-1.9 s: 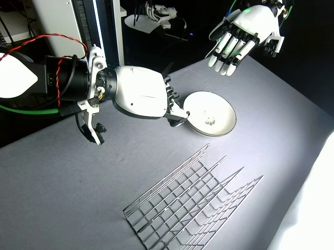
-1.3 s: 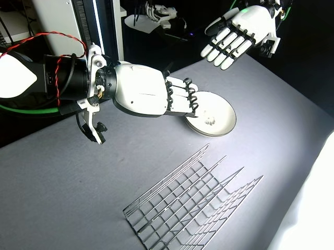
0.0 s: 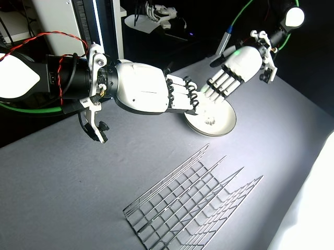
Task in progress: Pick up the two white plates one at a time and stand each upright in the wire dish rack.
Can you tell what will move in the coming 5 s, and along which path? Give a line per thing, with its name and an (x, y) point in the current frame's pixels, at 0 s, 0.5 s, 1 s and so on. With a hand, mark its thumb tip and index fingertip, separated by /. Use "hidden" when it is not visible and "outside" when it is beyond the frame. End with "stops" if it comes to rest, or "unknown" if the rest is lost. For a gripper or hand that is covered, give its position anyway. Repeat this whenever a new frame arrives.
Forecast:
white plate: (210, 114) (210, 114) (210, 114) (210, 114) (210, 114) (208, 116) (205, 118) (202, 121) stops
left robot hand: (152, 87)/(195, 88) (152, 87)/(194, 87) (152, 88)/(194, 86) (151, 88)/(194, 84) (149, 88)/(194, 82) (149, 100)/(194, 88) (150, 113)/(193, 95) (150, 127)/(192, 102) (157, 134)/(198, 109) (166, 140)/(204, 113) (176, 135)/(201, 113)
right robot hand: (211, 66)/(202, 92) (216, 71)/(207, 98) (219, 76)/(211, 103) (218, 77)/(211, 104) (217, 77)/(211, 105) (214, 80)/(208, 108) (210, 83)/(204, 112) (206, 86)/(200, 115) stops

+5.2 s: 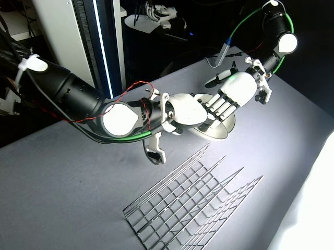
white plate: (202, 121) (201, 120) (199, 119) (201, 109) (205, 95) (211, 97) (218, 110) (223, 136) (208, 164) (195, 189) (189, 203)
left robot hand: (180, 133)/(200, 114) (181, 129)/(201, 111) (182, 124)/(201, 108) (189, 110)/(207, 95) (196, 86)/(214, 75) (202, 82)/(227, 76) (208, 93)/(237, 91) (211, 117)/(245, 120) (194, 142)/(226, 153) (179, 164)/(209, 183) (175, 178)/(203, 196)
right robot hand: (206, 86)/(201, 115) (213, 79)/(211, 108) (220, 71)/(221, 101) (227, 58)/(232, 89) (230, 52)/(238, 83) (231, 50)/(240, 84) (225, 56)/(235, 91) (214, 64)/(223, 101) (212, 70)/(219, 103) (211, 74)/(216, 106) (211, 75)/(218, 106)

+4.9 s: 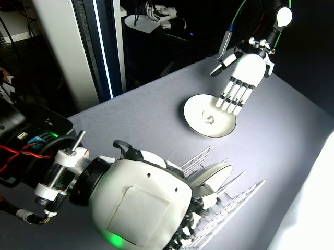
white plate: (191, 201) (181, 209) (184, 212) (188, 214) (192, 217) stops
white plate: (210, 116) (210, 116) (213, 116) (216, 116) (219, 116) (220, 116) (221, 116) (220, 117) (224, 117) stops
left robot hand: (176, 176)/(205, 194) (170, 185)/(196, 203) (164, 164)/(204, 167) (158, 142)/(213, 131) (152, 121)/(222, 96) (182, 127)/(219, 99) (178, 127)/(213, 104) (183, 127)/(215, 104) (187, 129)/(218, 106) (196, 131)/(224, 109) (200, 133)/(227, 111)

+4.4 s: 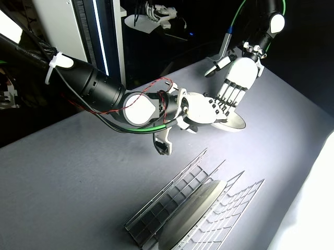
white plate: (224, 116) (224, 117) (224, 117) (224, 117) (222, 116) (220, 114) (213, 111) (210, 96) (214, 85) (216, 89) (218, 108)
left robot hand: (195, 131)/(223, 109) (200, 132)/(226, 110) (204, 134)/(230, 112) (207, 132)/(230, 112) (209, 126)/(227, 110) (209, 122)/(224, 108) (203, 111)/(220, 100) (202, 90)/(221, 80) (204, 74)/(227, 64) (206, 73)/(232, 68) (205, 91)/(233, 91)
right robot hand: (205, 76)/(214, 106) (205, 76)/(214, 106) (205, 76)/(214, 106) (206, 76)/(214, 106) (206, 76)/(215, 106) (207, 75)/(217, 105) (214, 76)/(224, 106) (223, 69)/(234, 104) (229, 63)/(238, 100) stops

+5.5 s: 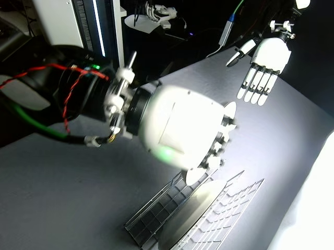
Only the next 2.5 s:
white plate: (192, 217) (193, 217) (194, 217) (197, 217) (201, 217) (205, 217)
white plate: (209, 144) (201, 157) (193, 171) (191, 178) (194, 180) (198, 183)
wire dish rack: (193, 214) (192, 213) (191, 211) (193, 212) (198, 214) (203, 217)
left robot hand: (196, 128)/(222, 130) (189, 142)/(214, 142) (183, 156)/(207, 154) (180, 146)/(208, 140) (180, 121)/(215, 108) (180, 96)/(223, 76)
right robot hand: (228, 66)/(239, 98) (226, 65)/(237, 97) (225, 65)/(235, 97) (220, 59)/(227, 89) (212, 49)/(215, 75) (204, 39)/(202, 62)

